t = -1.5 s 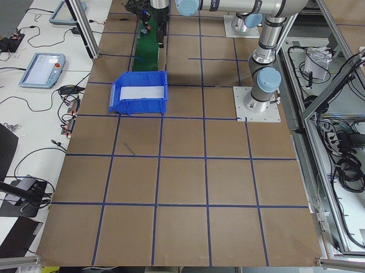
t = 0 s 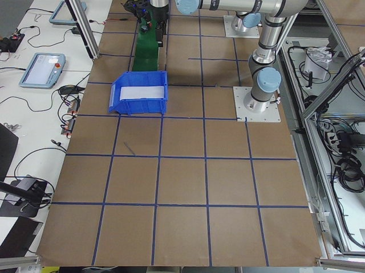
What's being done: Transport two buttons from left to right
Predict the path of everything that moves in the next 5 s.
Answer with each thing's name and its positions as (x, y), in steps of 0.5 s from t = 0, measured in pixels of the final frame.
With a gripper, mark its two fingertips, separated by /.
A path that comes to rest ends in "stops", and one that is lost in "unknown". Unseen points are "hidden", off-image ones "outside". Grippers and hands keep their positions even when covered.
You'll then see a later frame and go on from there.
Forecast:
small push button with red cap: (145, 27) (145, 23) (145, 20) (145, 16) hidden hidden hidden hidden hidden hidden hidden
robot's right gripper: (148, 27)/(141, 24) (147, 29)/(139, 26) (142, 26)/(139, 24) (142, 20)/(139, 19) outside outside outside outside outside outside outside

